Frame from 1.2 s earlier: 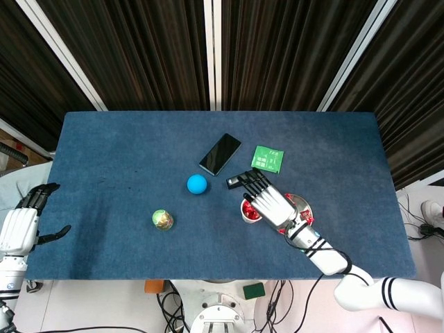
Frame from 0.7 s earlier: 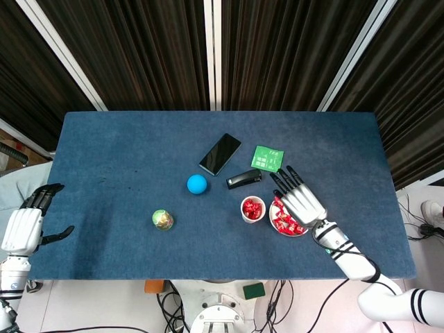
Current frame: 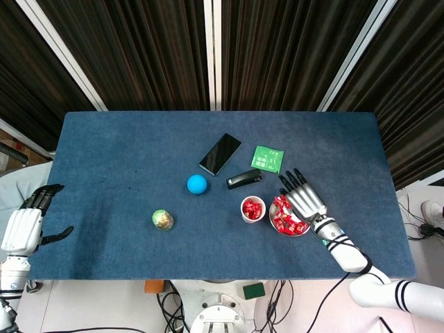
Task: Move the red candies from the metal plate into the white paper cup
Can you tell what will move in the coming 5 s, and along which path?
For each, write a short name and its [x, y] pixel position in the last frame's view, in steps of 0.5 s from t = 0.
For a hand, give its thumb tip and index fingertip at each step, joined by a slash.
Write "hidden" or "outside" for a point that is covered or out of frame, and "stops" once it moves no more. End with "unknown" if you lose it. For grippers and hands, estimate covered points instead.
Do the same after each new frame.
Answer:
red wrapped candy: [285, 200] [285, 201] [286, 201] [286, 202] [287, 204] [287, 205] [287, 205] [287, 204] [275, 197] [251, 204] [247, 206]
right robot hand: [288, 202]/[280, 191] [289, 203]/[282, 192] [290, 204]/[284, 193] [291, 204]/[285, 194] [291, 205]/[285, 195] [289, 205]/[283, 196] [289, 205]/[283, 197] [288, 203]/[283, 194] [276, 195]/[269, 185] [253, 202]/[247, 195] [249, 203]/[241, 195]

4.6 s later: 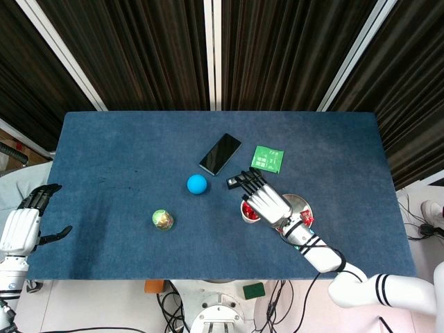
right robot hand: [249, 204]/[243, 198] [248, 203]/[240, 195] [292, 202]/[284, 191] [308, 211]/[301, 200] [303, 215]/[295, 203] [302, 215]/[295, 204] [302, 215]/[297, 204] [302, 214]/[297, 204] [300, 210]/[295, 200] [280, 201]/[273, 192] [257, 207]/[250, 200]

